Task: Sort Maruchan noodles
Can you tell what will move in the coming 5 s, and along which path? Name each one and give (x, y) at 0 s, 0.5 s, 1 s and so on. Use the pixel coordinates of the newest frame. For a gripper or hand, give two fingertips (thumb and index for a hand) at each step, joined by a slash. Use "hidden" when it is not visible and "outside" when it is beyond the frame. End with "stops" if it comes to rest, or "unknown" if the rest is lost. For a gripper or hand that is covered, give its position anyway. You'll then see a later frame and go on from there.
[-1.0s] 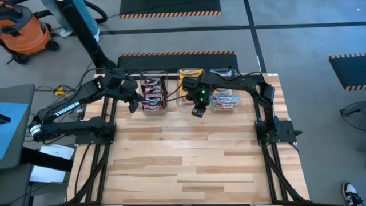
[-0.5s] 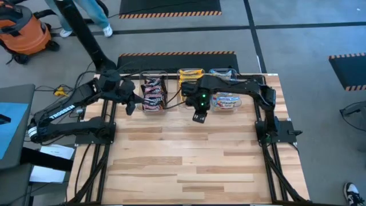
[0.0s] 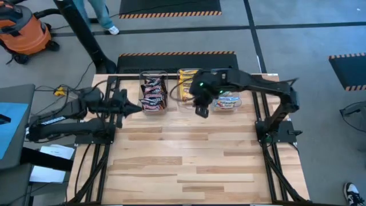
black floor mat with orange striped edges: (178, 69) (178, 69) (178, 69) (178, 69) (173, 61) (169, 42) (172, 24) (196, 11) (213, 3) (244, 2) (295, 22)
hand on the left: outside (90, 3)/(88, 7) (95, 10)/(93, 14) (98, 10)/(95, 15) (96, 7)/(94, 12) (94, 6)/(91, 10) outside outside outside outside outside
hand on the right: outside (121, 8)/(123, 11) (133, 49)/(136, 53) (134, 51)/(139, 54) (135, 33)/(140, 35) (134, 8)/(139, 11) outside outside outside outside outside
robot's left gripper: (143, 107)/(143, 107) (144, 117)/(143, 117) (145, 119)/(145, 119) (145, 120)/(145, 120) stops
robot's right gripper: (193, 109)/(194, 104) (197, 96)/(198, 92) (201, 92)/(203, 87) (225, 82)/(226, 77) (226, 106)/(227, 102) (227, 118)/(226, 114) (231, 126)/(229, 122) stops

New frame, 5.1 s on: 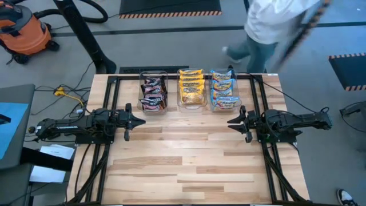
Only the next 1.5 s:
black floor mat with orange striped edges: (305, 27) (346, 92) (316, 113) (294, 132)
hand on the left: outside outside (312, 58)/(307, 65) (303, 59)/(299, 62)

